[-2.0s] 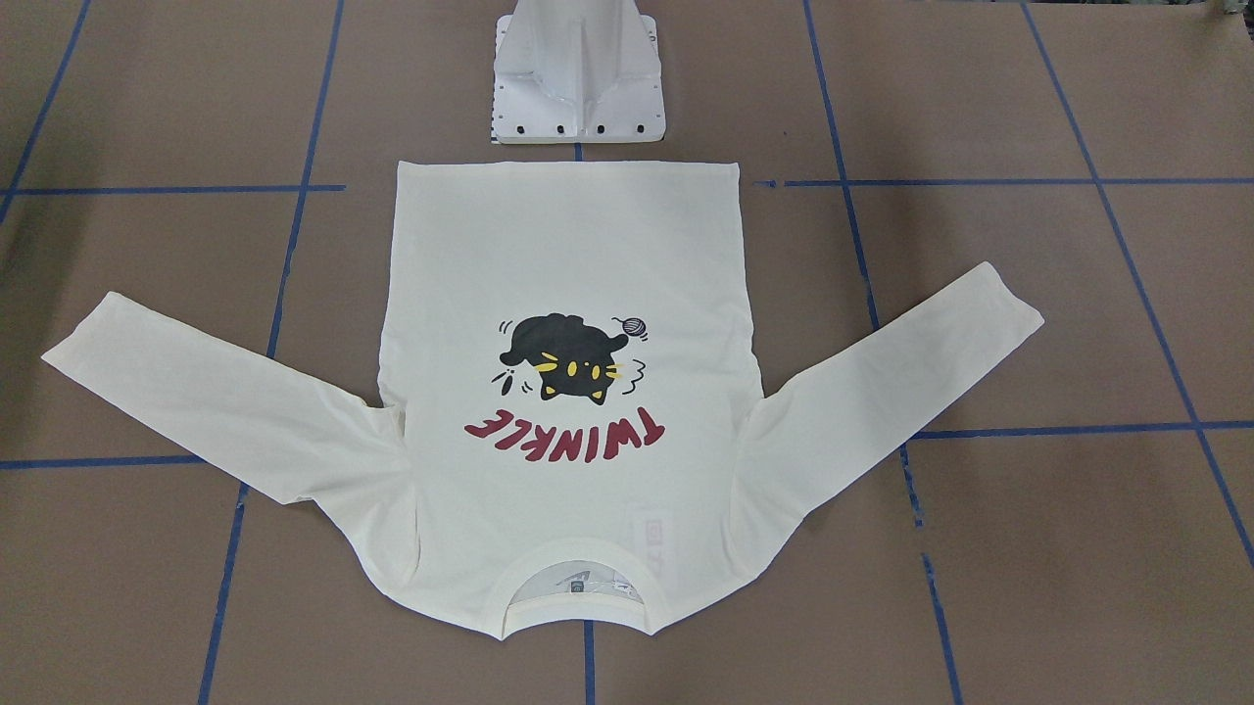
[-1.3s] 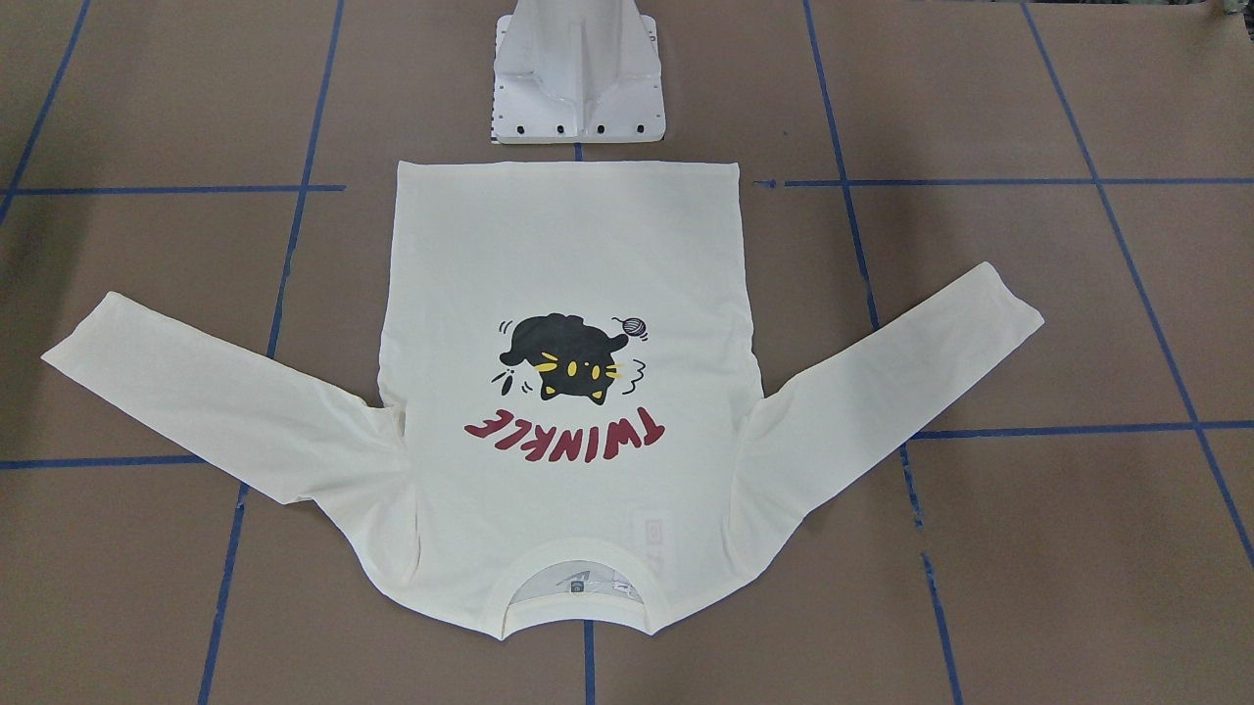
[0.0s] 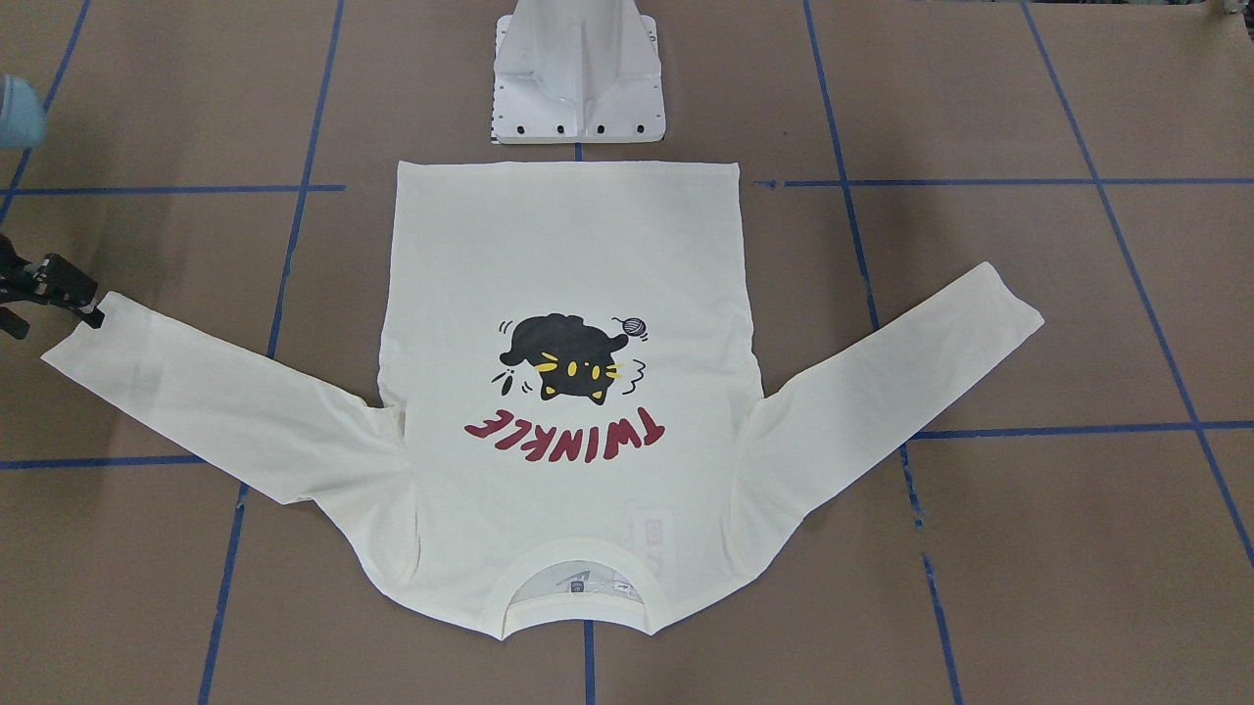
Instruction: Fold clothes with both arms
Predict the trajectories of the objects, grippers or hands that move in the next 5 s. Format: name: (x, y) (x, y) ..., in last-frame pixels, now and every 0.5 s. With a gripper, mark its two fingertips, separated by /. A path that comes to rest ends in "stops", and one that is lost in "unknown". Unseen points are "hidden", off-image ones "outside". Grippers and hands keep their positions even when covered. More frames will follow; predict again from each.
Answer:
white long-sleeve cat-print shirt: (564, 396) (564, 396) (564, 396) (564, 396) (564, 396) (564, 396) (564, 397) (572, 398) (586, 398) (599, 397) (609, 396)
robot's right gripper: (96, 324)/(27, 334) (116, 320)/(47, 326) (123, 318)/(55, 323) (123, 319)/(55, 323) (119, 319)/(58, 323) (108, 324)/(72, 326) (84, 328)/(83, 328) (129, 339)/(128, 339) (264, 399)/(263, 399) (489, 406)/(488, 407) (693, 381)/(692, 381)

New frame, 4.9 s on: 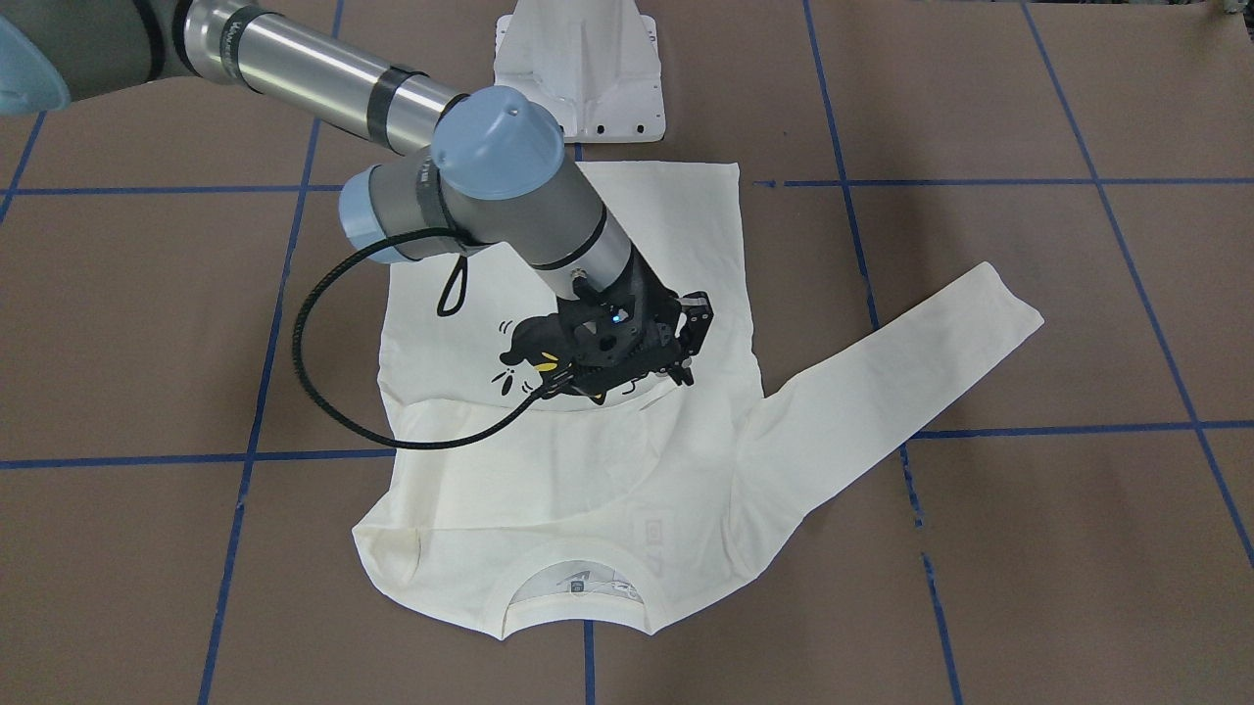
robot's left gripper: outside outside outside outside outside/(1252, 288) (1182, 273)/(1128, 283) (1055, 267)/(1010, 282) (1031, 278)/(984, 295) (1041, 284)/(993, 302) (1038, 289)/(991, 306) (1027, 296)/(996, 308)
robot's right gripper: (680, 385)/(679, 385) (719, 369)/(719, 369) (762, 352)/(752, 358) (795, 332)/(732, 361) (719, 332)/(642, 348) (495, 362)/(409, 374) (330, 356)/(238, 374) (305, 352)/(214, 369) stops

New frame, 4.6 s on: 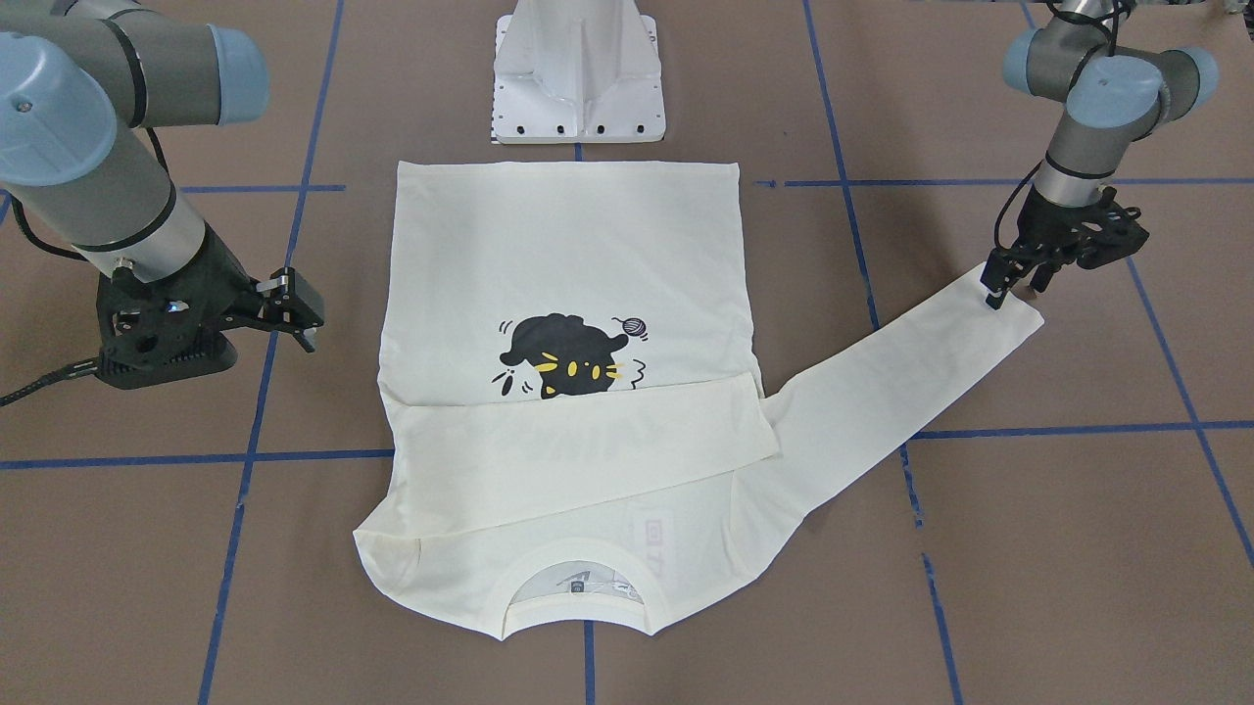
white long-sleeve cat-print shirt: (609, 396) (610, 396) (611, 396) (611, 396) (611, 397) (599, 399) (586, 399) (574, 398) stops
robot's left gripper: (1036, 290)/(992, 306) (1026, 297)/(996, 308) (1017, 300)/(996, 307) (1004, 303)/(1003, 304) (999, 312)/(998, 312) (921, 368)/(919, 369) (714, 374)/(712, 374) (535, 350)/(533, 350) (473, 393)/(472, 394) (429, 420)/(400, 424) (463, 399)/(382, 405)
robot's right gripper: (309, 346)/(217, 364) (311, 344)/(220, 362) (311, 344)/(220, 362) (310, 344)/(219, 362) (288, 333)/(197, 349) (232, 307)/(143, 316) (202, 304)/(113, 308) (198, 306)/(110, 310) (200, 306)/(111, 310) (203, 310)/(115, 314) (218, 319)/(131, 324)

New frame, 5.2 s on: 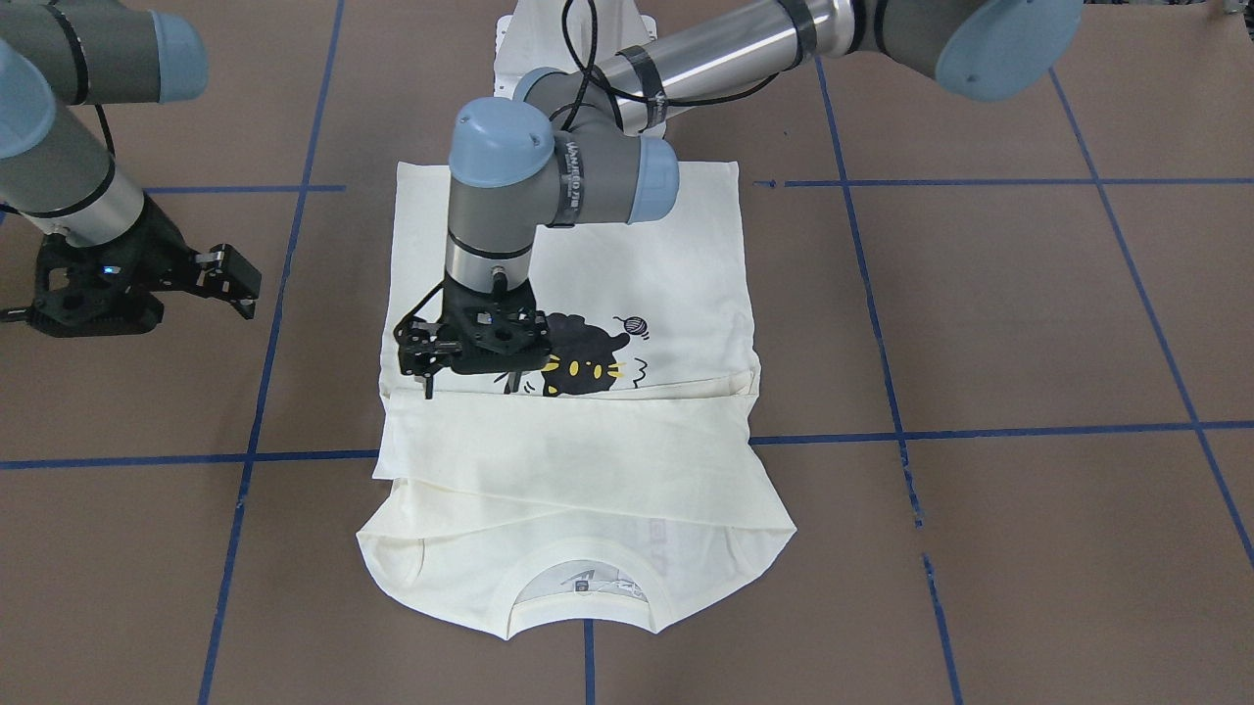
robot's left gripper: (508, 387)/(431, 392) (718, 296)/(647, 290) (822, 202)/(750, 194) (830, 200)/(758, 193) (829, 200)/(757, 193) (827, 200)/(755, 193) (828, 201)/(756, 194) (836, 202)/(769, 201) (790, 167)/(733, 173) (759, 155)/(707, 165) (748, 168)/(702, 178)
robot's right gripper: (248, 313)/(164, 317) (389, 277)/(318, 278) (434, 219)/(374, 219) (433, 187)/(376, 185) (432, 180)/(383, 178) (409, 180)/(402, 180) (404, 179)/(402, 179) (411, 168)/(410, 168) stops

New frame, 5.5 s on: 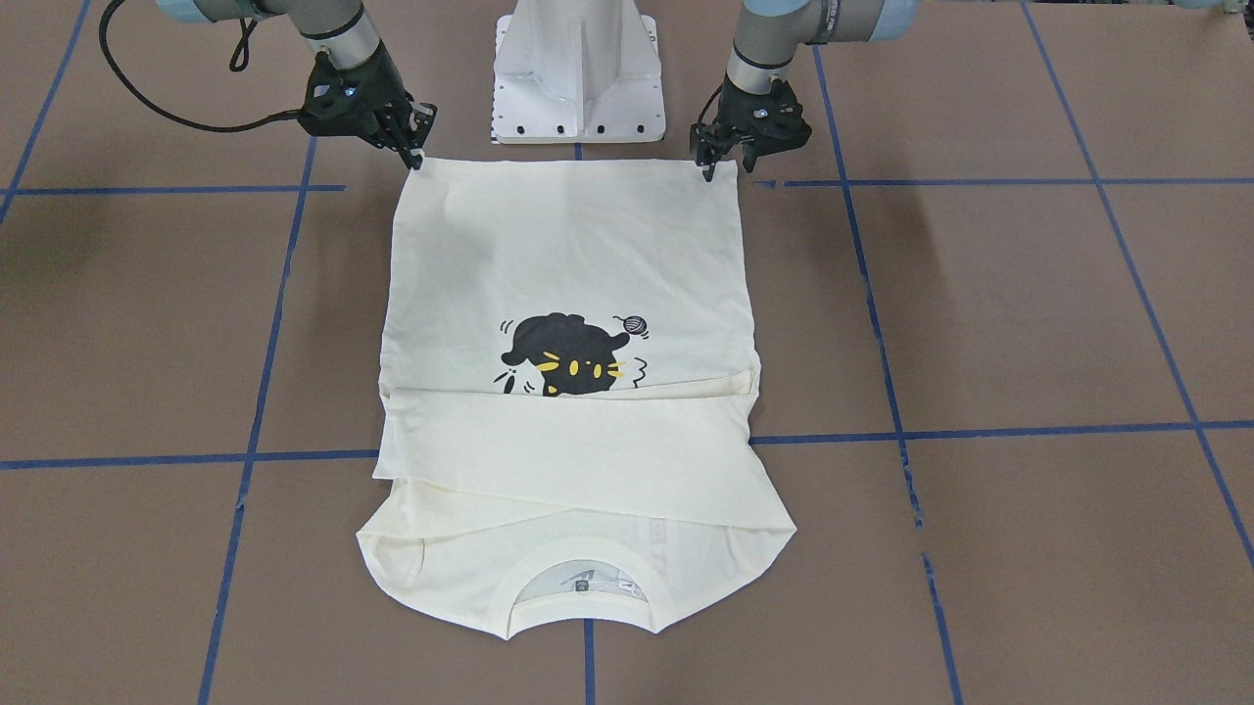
white long-sleeve cat-print shirt: (574, 398) (574, 398) (575, 396) (576, 395) (576, 385) (574, 361) (567, 314) (563, 291) (565, 309) (568, 341) (570, 369)
robot's left gripper: (745, 171)/(707, 179) (742, 173)/(711, 179) (733, 174)/(719, 177) (731, 173)/(724, 174) (727, 161)/(725, 161) (720, 118)/(718, 118) (702, 54)/(700, 54) (701, 48)/(698, 47) (731, 101)/(728, 101) (762, 177)/(759, 177) (772, 247)/(769, 248)
robot's right gripper: (418, 168)/(417, 168) (417, 169)/(416, 169) (417, 170)/(416, 170) (416, 171)/(414, 171) (410, 170)/(408, 170) (400, 127)/(398, 127) (391, 58)/(390, 59) (398, 83)/(396, 83) (370, 145)/(369, 145) (360, 208)/(359, 208) (372, 282)/(370, 282)

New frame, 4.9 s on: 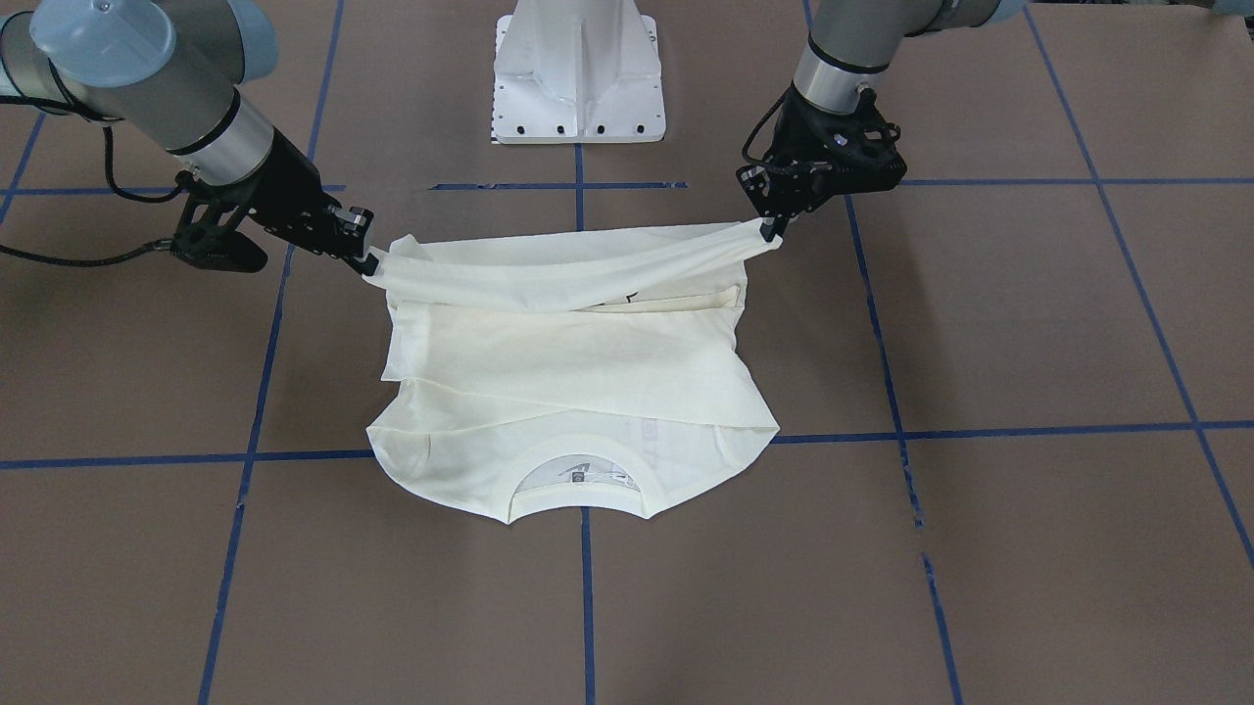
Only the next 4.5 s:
robot's left gripper: (770, 237)/(767, 238) (778, 294)/(775, 295) (792, 361)/(790, 361) (788, 388)/(786, 389) (774, 415)/(771, 416) (777, 419)/(775, 420) (816, 422)/(773, 438) (809, 364)/(742, 387) (797, 346)/(730, 368) (793, 342)/(727, 364)
robot's right gripper: (373, 270)/(371, 270) (377, 350)/(375, 350) (371, 393)/(369, 393) (372, 411)/(371, 410) (383, 428)/(381, 428) (381, 433)/(379, 433) (399, 434)/(360, 424) (435, 350)/(374, 345) (439, 299)/(380, 296) (431, 296)/(382, 294)

